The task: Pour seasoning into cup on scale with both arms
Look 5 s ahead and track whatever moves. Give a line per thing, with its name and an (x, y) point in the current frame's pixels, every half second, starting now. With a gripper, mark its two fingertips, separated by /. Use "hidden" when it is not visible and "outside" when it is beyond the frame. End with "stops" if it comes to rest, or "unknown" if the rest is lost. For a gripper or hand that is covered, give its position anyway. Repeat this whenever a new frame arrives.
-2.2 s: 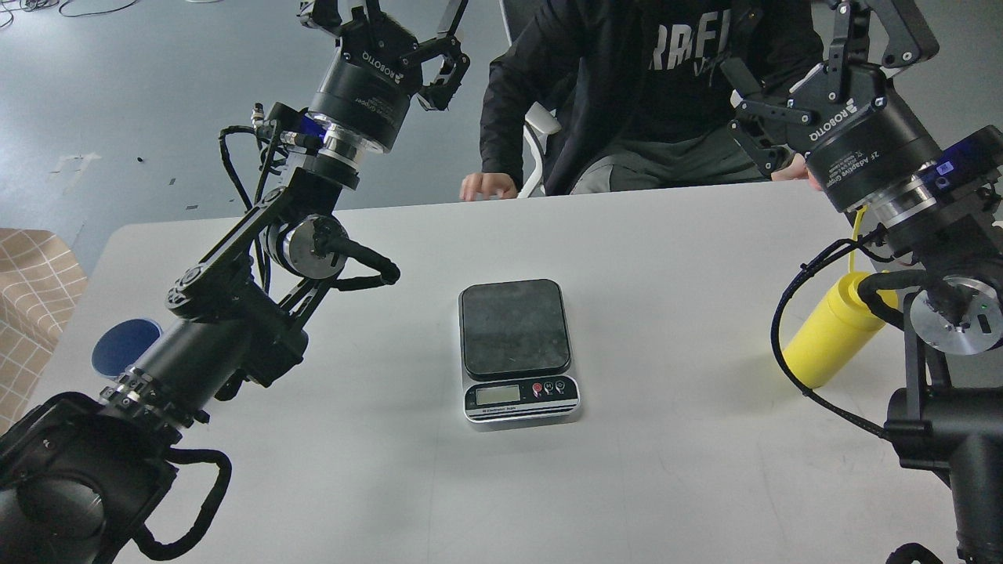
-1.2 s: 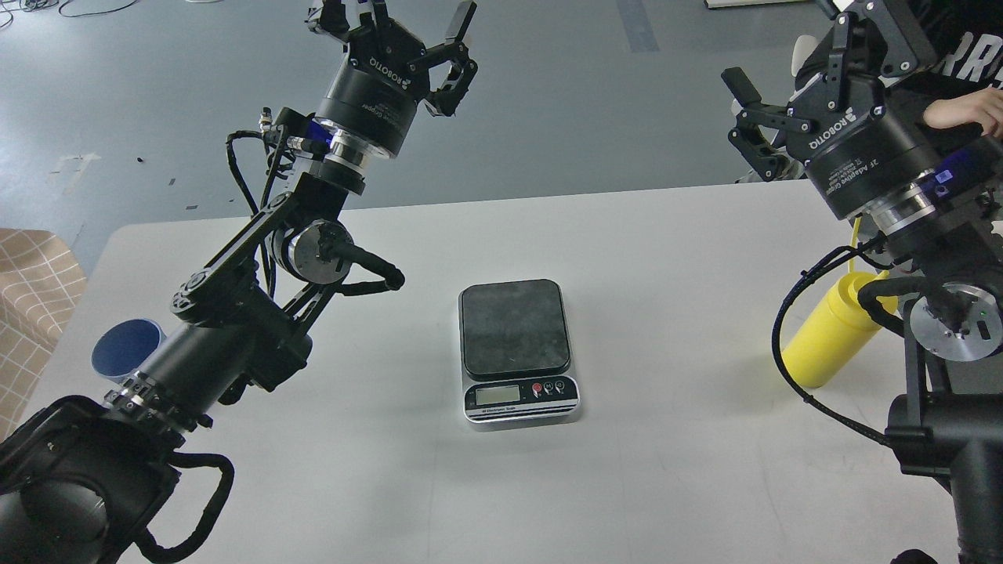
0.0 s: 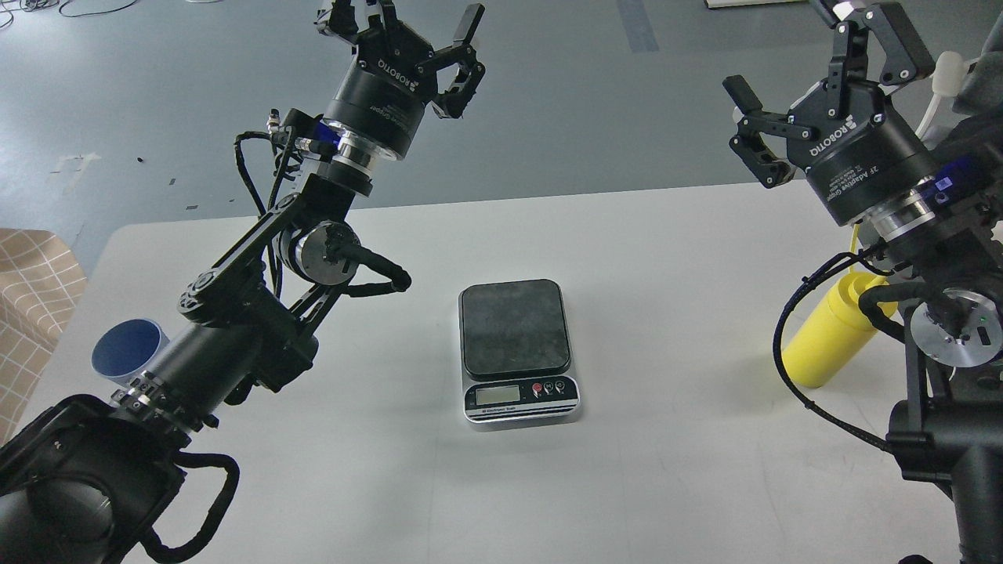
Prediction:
robot's left gripper: outside/(472, 3) outside/(471, 8) outside/(472, 13) outside/(485, 27) outside/(488, 32) outside/(483, 36) outside/(465, 21) outside (165, 86)/(121, 100) (82, 177)/(18, 177) (93, 267)/(28, 264)
robot's right gripper: outside/(735, 75) outside/(737, 74) outside/(737, 76) outside/(740, 74) outside/(744, 66) outside/(743, 68) outside/(743, 70) outside/(743, 80) (825, 14)/(746, 93) (819, 30)/(743, 106) (819, 38)/(744, 113)

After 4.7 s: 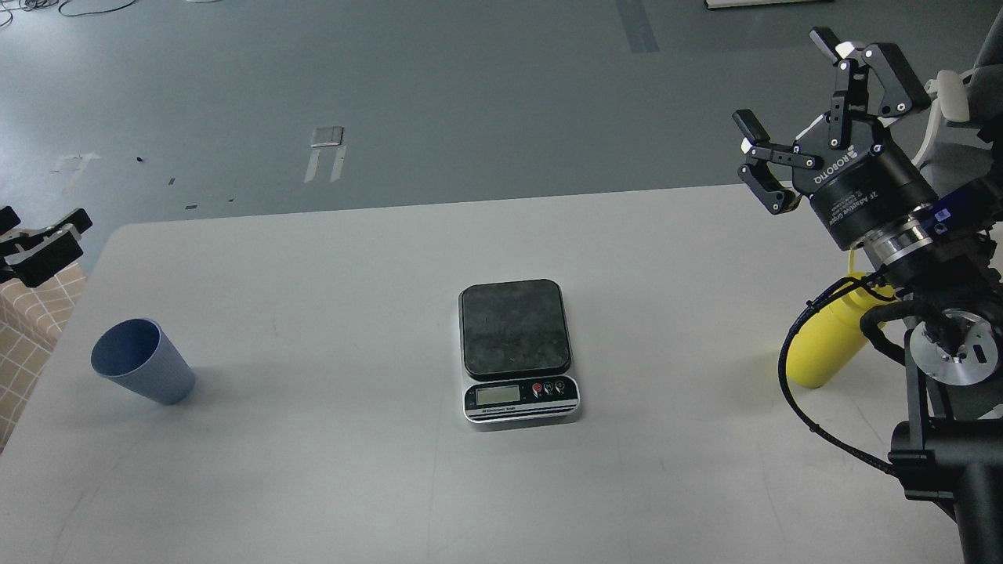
blue ribbed cup: (144, 362) (144, 362) (146, 360) (147, 360) (148, 360) (149, 359) (151, 358) (162, 357) (169, 358) (233, 270) (362, 271)
robot's left gripper: (82, 216)/(17, 214) (85, 284)/(20, 280) (124, 317)/(65, 313) (134, 331)/(76, 328) (137, 336)/(81, 333) (134, 343)/(97, 341) (146, 342)/(111, 341) (136, 341)/(129, 341) (133, 344)/(133, 344) (188, 252)/(188, 252) (344, 244)/(344, 244)
robot's right gripper: (820, 33)/(745, 108) (816, 45)/(743, 118) (813, 47)/(742, 120) (814, 48)/(742, 122) (813, 53)/(742, 126) (811, 58)/(740, 130) (809, 64)/(739, 136) (810, 66)/(740, 138) (811, 64)/(740, 136) (810, 72)/(739, 144) (821, 83)/(749, 153)

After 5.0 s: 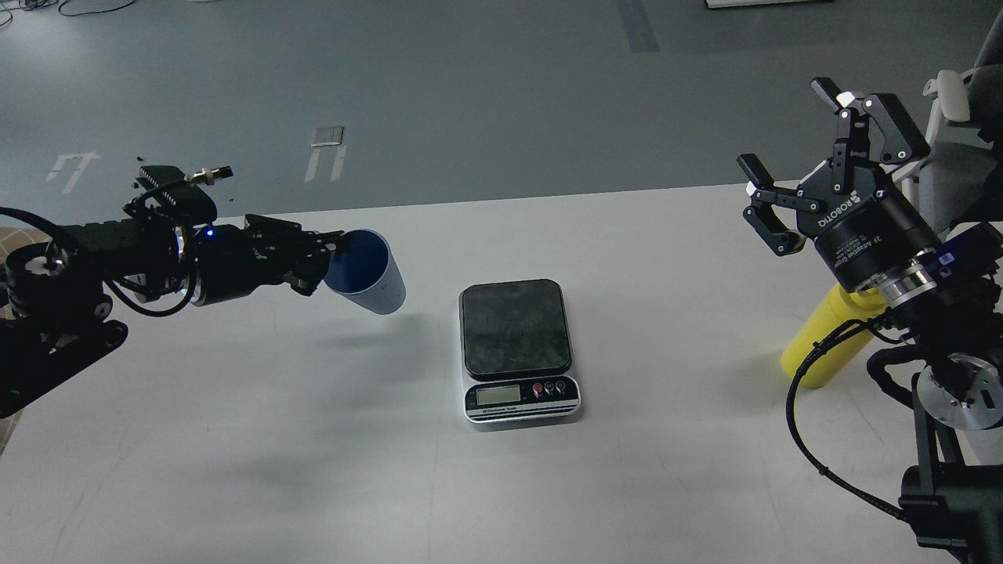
blue ribbed cup: (365, 271) (446, 283) (484, 290) (506, 298) (503, 298) stops
robot's left gripper: (347, 243)/(347, 243) (438, 247)/(438, 247) (473, 255)/(473, 255) (496, 264)/(496, 264) (500, 272)/(487, 258) (503, 274)/(478, 249) (512, 273)/(476, 242) outside/(433, 34) outside/(375, 43) (358, 13)/(383, 81) (366, 27)/(390, 93)
robot's right gripper: (821, 83)/(749, 153) (823, 86)/(750, 156) (820, 88)/(749, 158) (823, 87)/(751, 157) (825, 88)/(752, 157) (824, 88)/(752, 157) (824, 90)/(751, 159) (834, 81)/(758, 150) outside outside (976, 233)/(875, 256)

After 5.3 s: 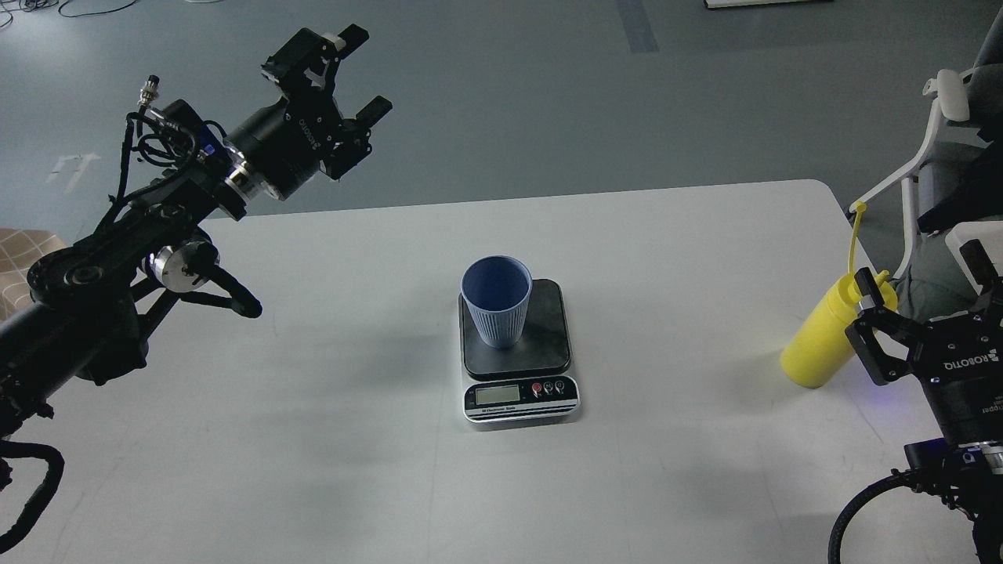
yellow squeeze bottle: (838, 327) (838, 327) (838, 327) (838, 327) (838, 327) (839, 327) (844, 326) (856, 322) (837, 211) (763, 115) (667, 136)
robot's left gripper: (358, 34)/(382, 99) (356, 33)/(381, 99) (348, 38)/(373, 102) (343, 48)/(367, 111) (337, 50)/(362, 113) (331, 49)/(355, 112) (333, 52)/(357, 115) (324, 63)/(348, 125) (301, 42)/(330, 106) (284, 32)/(316, 98) (276, 34)/(310, 99)
robot's right gripper: (971, 247)/(872, 270) (939, 301)/(850, 321) (928, 323)/(843, 342) (890, 326)/(813, 345) (883, 302)/(808, 318) (875, 294)/(802, 311) (839, 303)/(828, 306) (844, 311)/(844, 311) (862, 102)/(862, 102) (725, 109)/(725, 109) (621, 135)/(621, 135)

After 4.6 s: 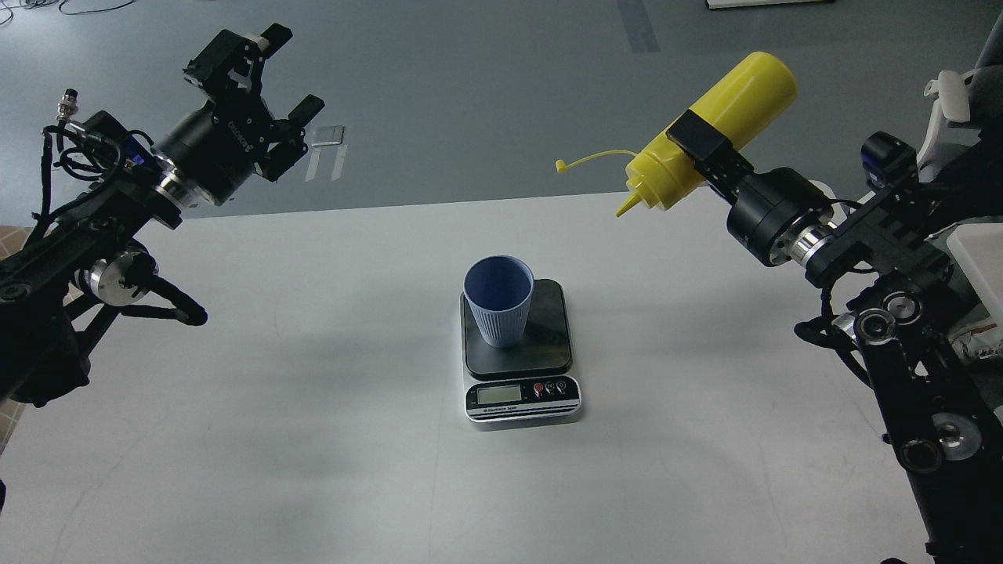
yellow squeeze bottle: (708, 133) (650, 138) (621, 121) (594, 138) (601, 140) (657, 127) (745, 108) (795, 212) (816, 263) (815, 298) (817, 321)
robot's left gripper: (282, 31)/(315, 96) (273, 40)/(308, 104) (262, 28)/(300, 94) (257, 25)/(297, 91) (253, 23)/(294, 90) (253, 22)/(294, 89) (255, 29)/(296, 95) (253, 35)/(291, 100) (251, 33)/(290, 100) (229, 35)/(269, 102) (221, 33)/(261, 101)
robot's right gripper: (672, 130)/(672, 130) (615, 137)/(615, 137) (588, 118)/(588, 118) (560, 138)/(560, 138) (553, 152)/(553, 152) (622, 95)/(622, 95) (728, 91)/(728, 91) (775, 191)/(775, 191) (805, 242)/(805, 242) (799, 279)/(799, 279) (837, 285)/(769, 309)

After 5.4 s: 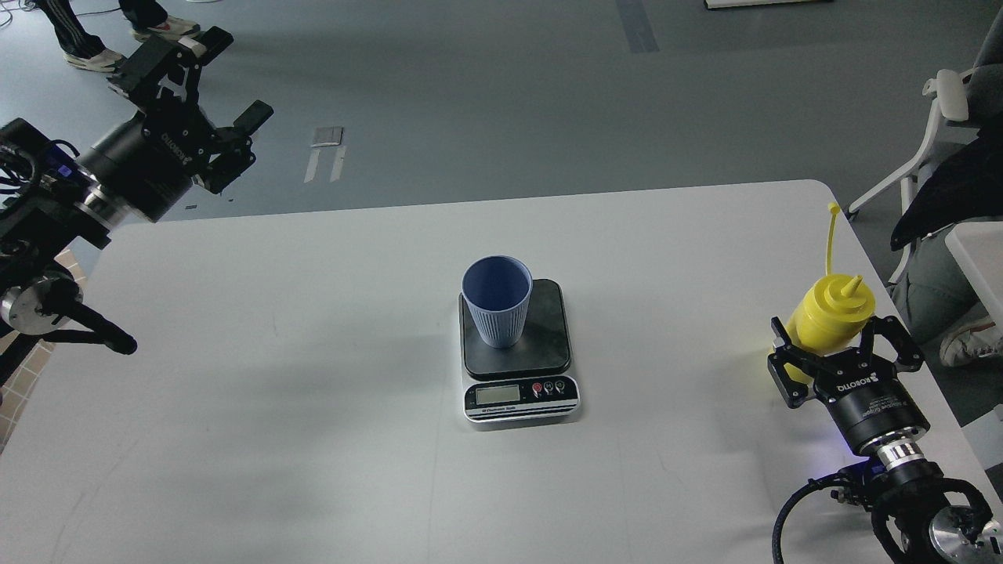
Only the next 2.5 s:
robot's left gripper: (222, 34)/(262, 102) (222, 33)/(263, 101) (222, 33)/(263, 101) (209, 28)/(253, 97) outside/(271, 34) outside/(366, 7)
robot's right gripper: (851, 301)/(778, 323) (883, 318)/(804, 338) (970, 291)/(871, 315) outside/(927, 163) outside outside/(600, 14)

